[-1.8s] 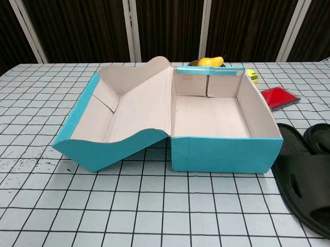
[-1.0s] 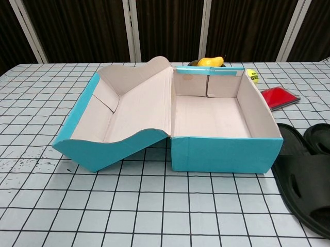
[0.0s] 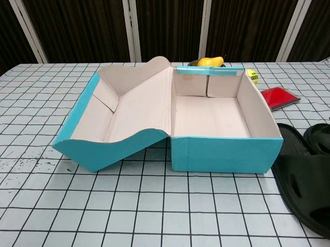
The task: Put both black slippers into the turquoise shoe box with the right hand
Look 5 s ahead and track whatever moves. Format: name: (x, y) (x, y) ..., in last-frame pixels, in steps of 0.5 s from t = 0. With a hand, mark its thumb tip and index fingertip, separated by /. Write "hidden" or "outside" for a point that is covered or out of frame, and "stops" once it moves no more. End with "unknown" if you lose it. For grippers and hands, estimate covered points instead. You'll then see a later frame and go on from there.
black slipper: (308, 181) (308, 181) (308, 181) (308, 181) (308, 181) (309, 179) (313, 169) (322, 122) (299, 60) (244, 27) (206, 48)
right robot hand: outside (329, 208)/(307, 138) (329, 210)/(301, 144) (328, 210)/(296, 145) (328, 208)/(294, 145) (328, 204)/(297, 149) (329, 193)/(306, 142) outside outside (256, 34)/(257, 0) (214, 48)/(214, 21)

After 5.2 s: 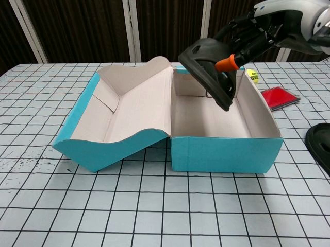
black slipper: (208, 71) (209, 75) (192, 75) (188, 78) (187, 84) (188, 94) (194, 103) (193, 105) (189, 107) (189, 110) (192, 107)
right robot hand: (216, 66)/(212, 41) (214, 63)/(210, 47) (196, 64)/(195, 49) (191, 68)/(190, 55) (190, 76)/(189, 63) (193, 90)/(192, 73) (197, 96)/(196, 81) (198, 101)/(196, 84) (194, 106)/(190, 86) (196, 113)/(193, 92) (201, 116)/(199, 93)

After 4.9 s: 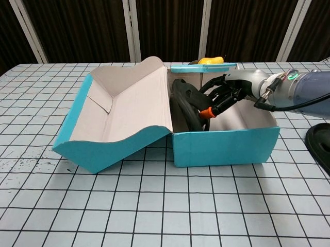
black slipper: (192, 107) (194, 107) (197, 108) (196, 107) (196, 111) (197, 114) (199, 114) (197, 111) stops
turquoise shoe box: (170, 114) (171, 113) (171, 113) (171, 114) (172, 117) (174, 123) (177, 125) (176, 121) (174, 118) stops
right robot hand: (200, 115)/(198, 93) (203, 118)/(201, 94) (206, 124)/(205, 99) (205, 123)/(203, 97) (206, 126)/(202, 100) (210, 128)/(203, 101) (214, 126)/(204, 99) (209, 120)/(204, 95) (207, 120)/(204, 89) (213, 121)/(208, 85) (229, 105)/(218, 69)

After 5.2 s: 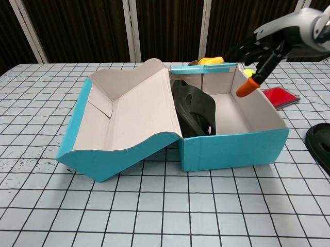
black slipper: (324, 150) (324, 150) (324, 150) (324, 150) (324, 150) (324, 150) (324, 150) (324, 150) (325, 151) (326, 153) (328, 127)
right robot hand: (237, 94)/(224, 60) (315, 86)/(291, 52) (329, 98)/(305, 62) (329, 121)/(316, 82) (329, 142)/(327, 95) (329, 149)/(328, 100) outside (329, 171)/(328, 118) outside outside outside

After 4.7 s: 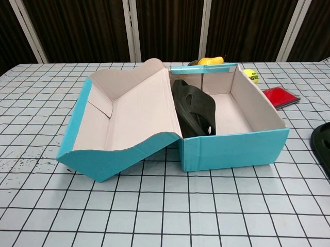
black slipper: (327, 151) (328, 112) (327, 80) (282, 51) (244, 44) (238, 54) (239, 68) (238, 84) (236, 95) (230, 101) (228, 104)
right robot hand: outside outside outside (287, 24)/(278, 0) (259, 26)/(252, 0) (253, 38)/(244, 9) (252, 55)/(242, 22) (250, 71)/(241, 38) (248, 85)/(238, 51) (242, 93)/(230, 61) (240, 99)/(227, 66)

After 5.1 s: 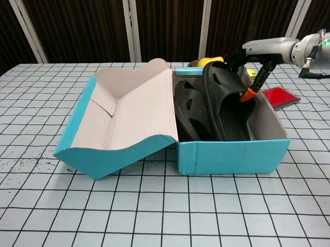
black slipper: (228, 104) (229, 104) (236, 105) (239, 106) (239, 106) (239, 106) (239, 106) (239, 106) (240, 108) (241, 111) (242, 112)
turquoise shoe box: (174, 120) (174, 119) (175, 119) (179, 120) stops
right robot hand: (240, 100)/(227, 67) (242, 103)/(227, 68) (249, 105)/(235, 69) (257, 107)/(236, 69) (264, 105)/(233, 66) (275, 90)/(244, 54) (235, 58)/(227, 58) (212, 55)/(207, 54) (215, 73)/(210, 72) (218, 86)/(213, 86) (225, 78)/(214, 71)

